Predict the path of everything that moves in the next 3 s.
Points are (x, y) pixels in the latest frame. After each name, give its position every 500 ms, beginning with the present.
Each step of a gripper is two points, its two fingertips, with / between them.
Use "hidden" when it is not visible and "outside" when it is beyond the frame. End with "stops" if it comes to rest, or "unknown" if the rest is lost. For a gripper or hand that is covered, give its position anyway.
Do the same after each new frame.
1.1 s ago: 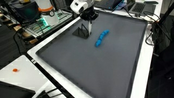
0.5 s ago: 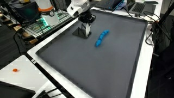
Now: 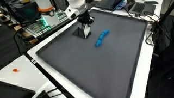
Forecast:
gripper: (88, 26)/(89, 26) (88, 27)/(88, 27) (88, 27)/(88, 27) (85, 27)/(90, 27) (81, 25)/(91, 25) (79, 22)/(90, 23) (81, 17)/(94, 15)

